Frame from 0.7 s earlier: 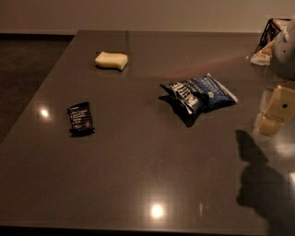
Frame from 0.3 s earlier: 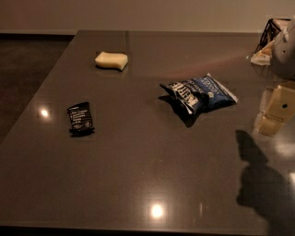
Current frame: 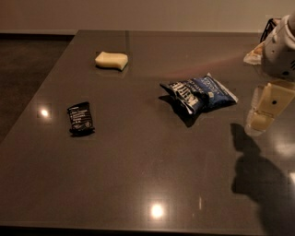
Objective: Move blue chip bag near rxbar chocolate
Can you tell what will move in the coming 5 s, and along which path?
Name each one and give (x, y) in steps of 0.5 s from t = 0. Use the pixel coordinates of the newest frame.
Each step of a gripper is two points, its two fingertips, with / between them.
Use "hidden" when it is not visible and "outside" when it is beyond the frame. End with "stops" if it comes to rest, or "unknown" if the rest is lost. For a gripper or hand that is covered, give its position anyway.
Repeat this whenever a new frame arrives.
blue chip bag: (199, 94) (199, 94) (199, 94) (199, 94) (199, 94) (199, 94) (197, 92) (184, 93) (161, 97) (135, 101) (120, 111)
robot gripper: (253, 133)/(251, 115) (232, 128)/(231, 110) (216, 123)/(216, 105) (204, 119)/(205, 101) (195, 118)/(196, 100) (191, 117)/(193, 98) (188, 112)/(189, 95) (179, 104)/(179, 94) (162, 98)/(161, 90) (138, 103)/(137, 95) (124, 113)/(123, 105)

